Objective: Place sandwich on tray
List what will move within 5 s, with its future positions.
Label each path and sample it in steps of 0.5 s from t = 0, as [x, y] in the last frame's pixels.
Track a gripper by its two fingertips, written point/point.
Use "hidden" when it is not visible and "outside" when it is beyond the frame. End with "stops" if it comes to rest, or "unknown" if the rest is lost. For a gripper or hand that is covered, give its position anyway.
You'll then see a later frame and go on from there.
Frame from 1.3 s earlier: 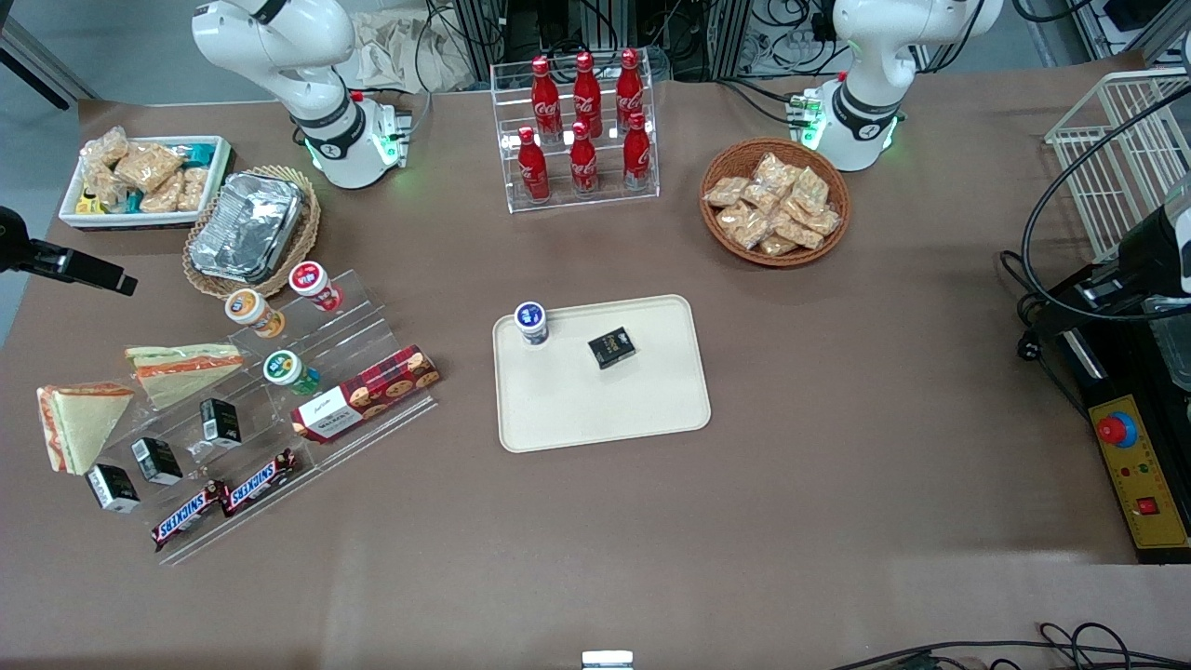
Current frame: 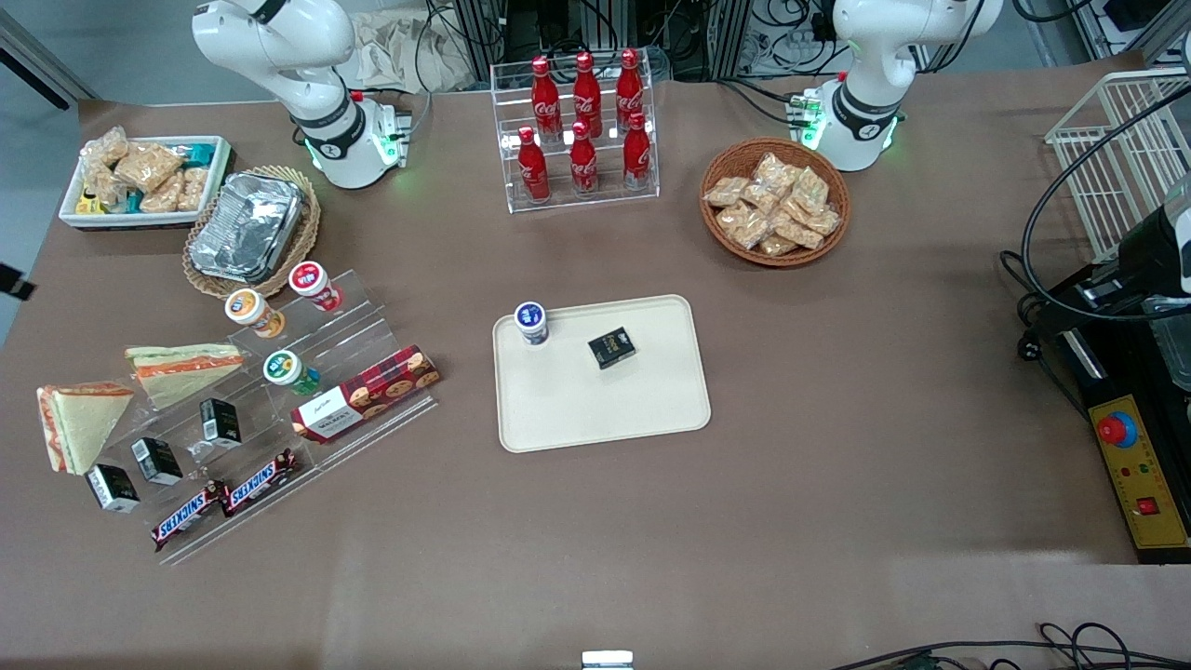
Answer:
wrapped triangular sandwich: [78, 423] [78, 423] [78, 423] [78, 423] [78, 423] [77, 423] [48, 413] [175, 400] [331, 386] [473, 408] [543, 441]
gripper: outside/[29, 294] outside outside/[12, 372] [19, 388]/[69, 399] [40, 391]/[87, 401] [71, 401]/[101, 407] [56, 400]/[70, 400] [94, 362]/[107, 356] [292, 357]/[303, 348] [454, 388]/[461, 378] [521, 436]/[525, 427]

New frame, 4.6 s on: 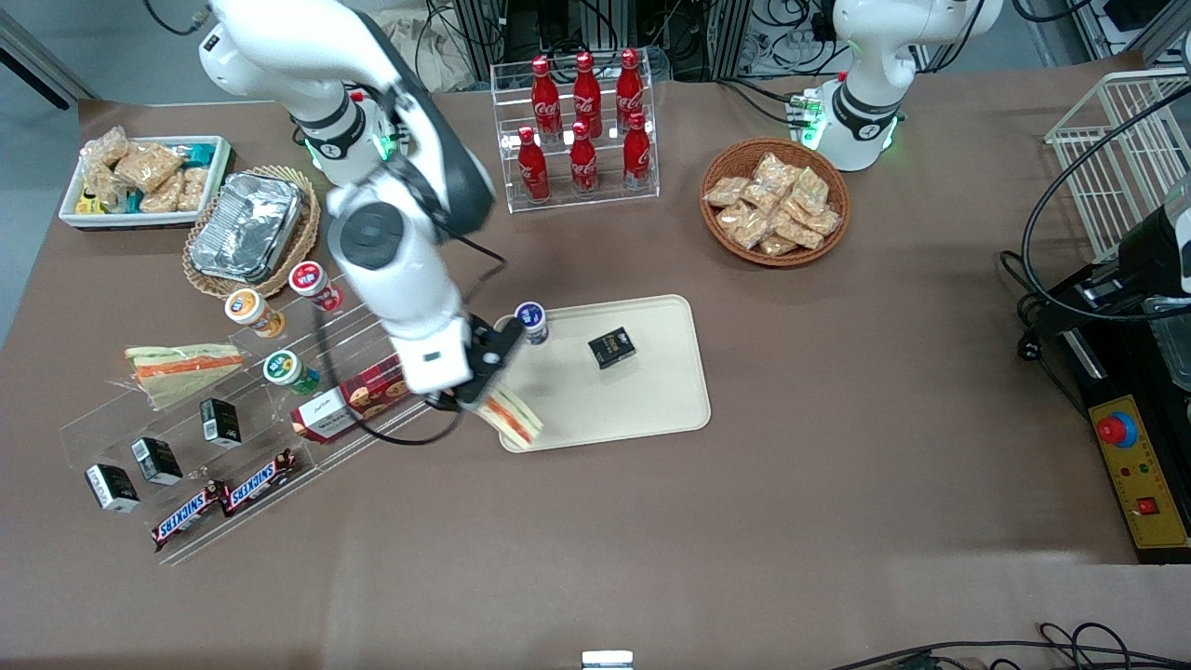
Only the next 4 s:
wrapped triangular sandwich: [504, 415] [553, 448] [577, 433] [579, 418] stops
gripper: [474, 398]/[481, 388] [531, 443]/[534, 433] [559, 438]/[558, 429] [561, 420]/[559, 410] [566, 416]/[565, 407] [563, 431]/[561, 393] [502, 430]/[516, 379] [378, 426]/[424, 383] [204, 417]/[272, 389]

